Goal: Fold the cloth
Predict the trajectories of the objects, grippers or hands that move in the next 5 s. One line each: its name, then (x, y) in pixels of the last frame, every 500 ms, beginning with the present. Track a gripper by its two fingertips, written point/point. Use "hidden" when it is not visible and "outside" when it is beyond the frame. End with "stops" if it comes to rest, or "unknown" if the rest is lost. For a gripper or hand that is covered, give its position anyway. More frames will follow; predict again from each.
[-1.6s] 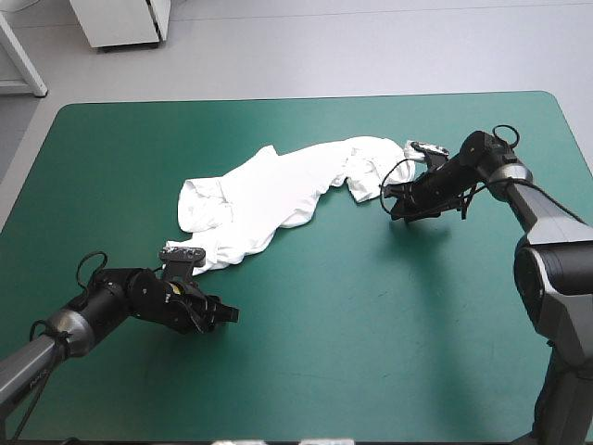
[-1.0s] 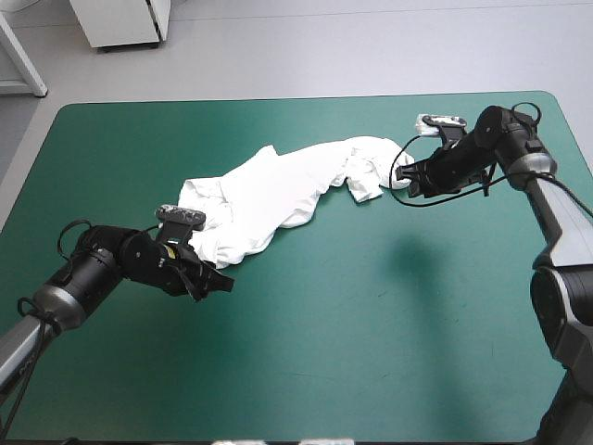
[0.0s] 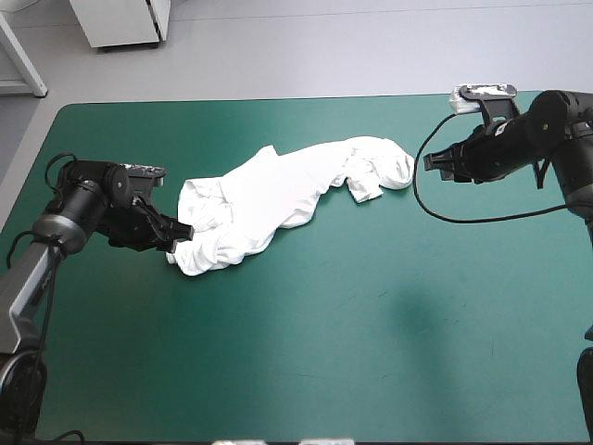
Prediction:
white T-shirt: (276, 195) (276, 195) (276, 195) (276, 195) (276, 195) (276, 194) (283, 188) (303, 172) (322, 173) (324, 200) (350, 229)
left gripper: (156, 235)/(176, 248) (164, 240)/(179, 250) (172, 245)/(181, 253) (178, 248)/(183, 254) (178, 248)/(183, 254) (176, 245)/(182, 250) (166, 207)/(172, 211) (142, 117)/(148, 122) (96, 13)/(104, 20) outside (135, 89)/(142, 96)
right gripper: (443, 178)/(463, 170) (435, 173)/(455, 166) (427, 169)/(448, 162) (419, 167)/(437, 161) (407, 173)/(417, 169) (400, 175)/(405, 172) (410, 147)/(415, 144) (446, 83)/(451, 79) (526, 26)/(534, 19) outside (523, 108)/(530, 103)

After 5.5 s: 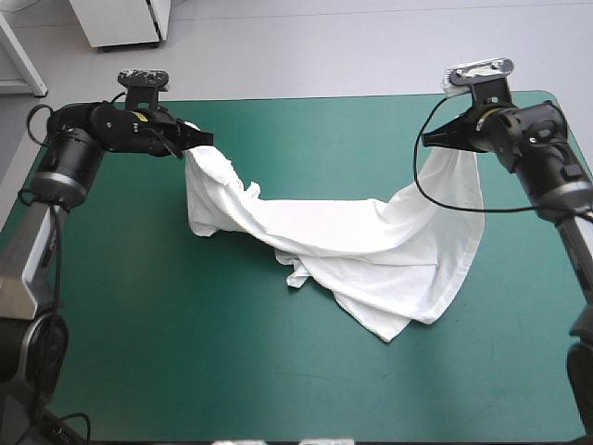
left gripper: (188, 135)/(193, 140) (204, 149)/(209, 152) (202, 149)/(220, 152) (183, 153)/(208, 158) (167, 180)/(194, 184) (178, 206)/(198, 207) (190, 212)/(196, 214) stops
right gripper: (450, 144)/(456, 140) (441, 148)/(446, 146) (436, 152)/(456, 153) (444, 161)/(471, 160) (458, 169)/(485, 163) (461, 170)/(487, 163) (457, 177)/(483, 170) (409, 267)/(435, 259) (380, 335)/(404, 324) (379, 330)/(394, 323) (379, 320)/(385, 316)

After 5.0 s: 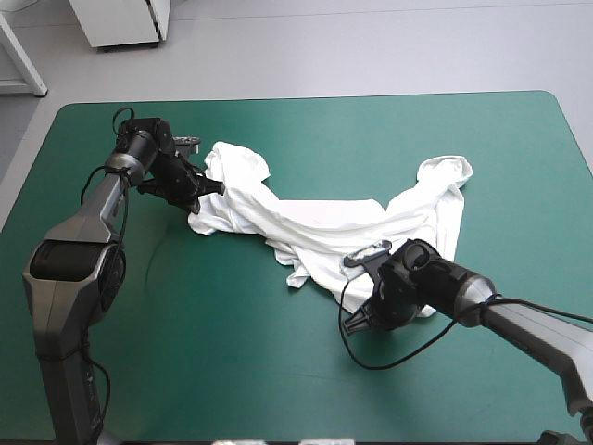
white T-shirt: (345, 237) (307, 208) (319, 139) (329, 130) (321, 183) (312, 239) (310, 252) (309, 256) stops
left gripper: (192, 211)/(197, 213) (164, 121)/(169, 125) (119, 10)/(126, 16) outside outside (188, 105)/(194, 108) (184, 105)/(195, 107) (178, 105)/(196, 106) (172, 106)/(198, 106) (151, 151)/(177, 152) (126, 241)/(154, 245)
right gripper: (378, 325)/(384, 322) (405, 181)/(412, 176) (507, 15)/(516, 9) outside outside (445, 121)/(450, 119) (442, 123)/(454, 121) (439, 126)/(459, 125) (435, 128)/(463, 128) (455, 166)/(483, 161) (472, 209)/(497, 201)

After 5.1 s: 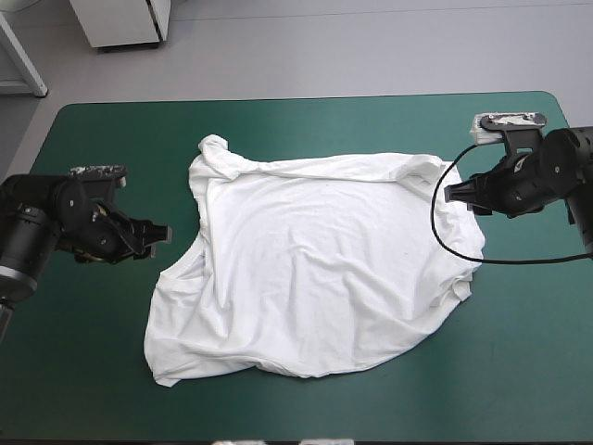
white T-shirt: (309, 260) (309, 260) (309, 260) (308, 259) (296, 252) (256, 244) (238, 237) (233, 235) stops
left gripper: (123, 251)/(152, 255) (135, 306)/(162, 316) (139, 336)/(168, 340) (151, 334)/(156, 337) (116, 306)/(121, 308) (55, 230)/(61, 232) (53, 204)/(58, 206) (52, 197)/(81, 192) (61, 186)/(91, 188) (122, 239)/(145, 252) (183, 281)/(202, 296)
right gripper: (473, 213)/(498, 205) (476, 214)/(501, 206) (476, 214)/(501, 206) (476, 214)/(501, 206) (480, 214)/(505, 206) (484, 214)/(509, 206) (487, 215)/(512, 206) (488, 215)/(513, 207) (486, 215)/(511, 207) (476, 215)/(501, 206) (471, 215)/(496, 206)

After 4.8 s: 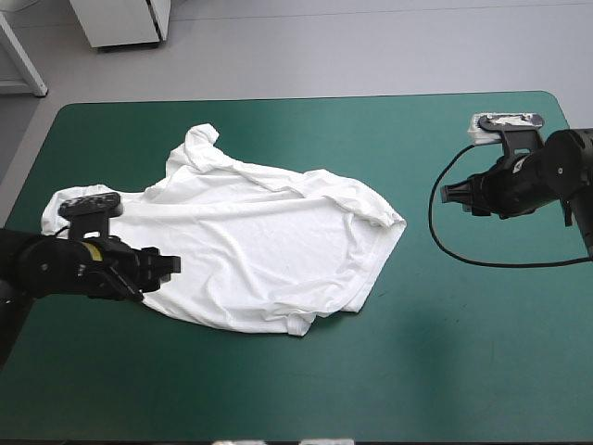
white T-shirt: (233, 235) (233, 235) (233, 235) (233, 235) (233, 235) (233, 235) (233, 235) (233, 235) (226, 221) (237, 181) (286, 119)
left gripper: (152, 262)/(169, 279) (218, 303)/(240, 315) (261, 317)/(285, 333) (281, 323)/(299, 336) (288, 326)/(298, 333) (292, 327)/(296, 331) (292, 327)/(296, 331) (292, 327)/(296, 331) (266, 264)/(271, 269) (210, 142)/(216, 148) (115, 21)/(123, 26)
right gripper: (471, 214)/(496, 206) (472, 215)/(497, 207) (474, 215)/(499, 207) (478, 215)/(503, 207) (466, 211)/(492, 204) (428, 217)/(452, 210) (389, 218)/(413, 208) (382, 227)/(392, 222) (388, 191)/(394, 187) (399, 114)/(405, 109) outside

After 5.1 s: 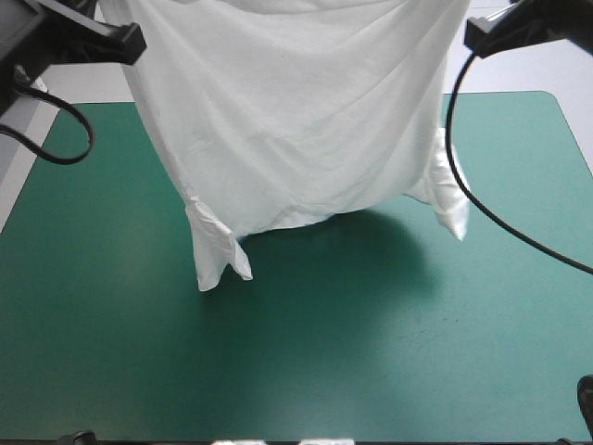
white T-shirt: (296, 108) (315, 148) (287, 166) (271, 73) (290, 74) (301, 121) (304, 148) (298, 201) (289, 241) (288, 261) (288, 262)
left gripper: (96, 0)/(105, 6) outside outside outside (204, 40)/(209, 44) (214, 103)/(220, 106) (227, 173)/(231, 177) (191, 276)/(196, 281) (177, 343)/(184, 348) (163, 354)/(172, 378) (121, 280)/(146, 300)
right gripper: outside outside outside outside (407, 53)/(412, 50) (408, 112)/(413, 109) (421, 191)/(425, 187) (424, 296)/(429, 291) (429, 357)/(435, 352) (432, 380)/(448, 361) (464, 288)/(491, 267)

